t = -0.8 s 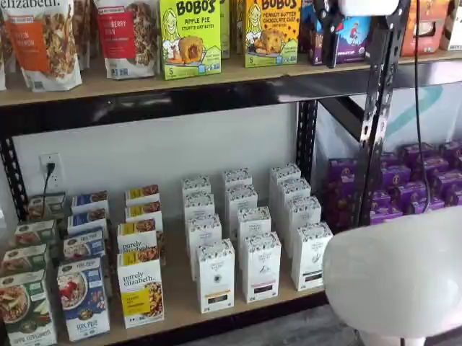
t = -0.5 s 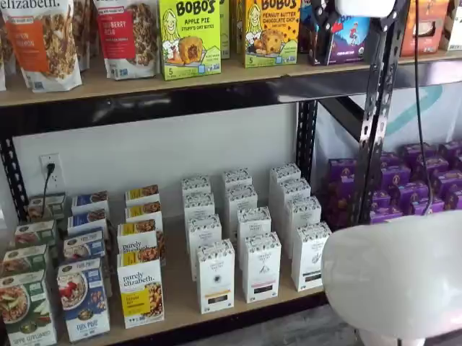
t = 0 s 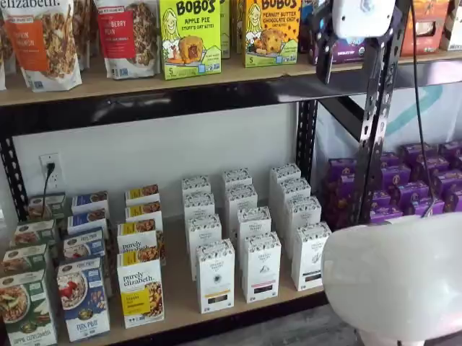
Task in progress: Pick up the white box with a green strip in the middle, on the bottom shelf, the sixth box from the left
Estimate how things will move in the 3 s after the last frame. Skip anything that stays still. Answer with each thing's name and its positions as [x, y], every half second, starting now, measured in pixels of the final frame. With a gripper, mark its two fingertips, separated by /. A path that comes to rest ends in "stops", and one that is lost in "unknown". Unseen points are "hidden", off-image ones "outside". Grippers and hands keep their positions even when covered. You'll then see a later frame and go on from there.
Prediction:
white gripper with black fingers: [325, 83]/[374, 81] [320, 125]/[365, 123] [314, 168]/[355, 165] [308, 211]/[347, 206] [304, 246]/[341, 240] [303, 258]/[338, 253] [302, 268]/[335, 262]

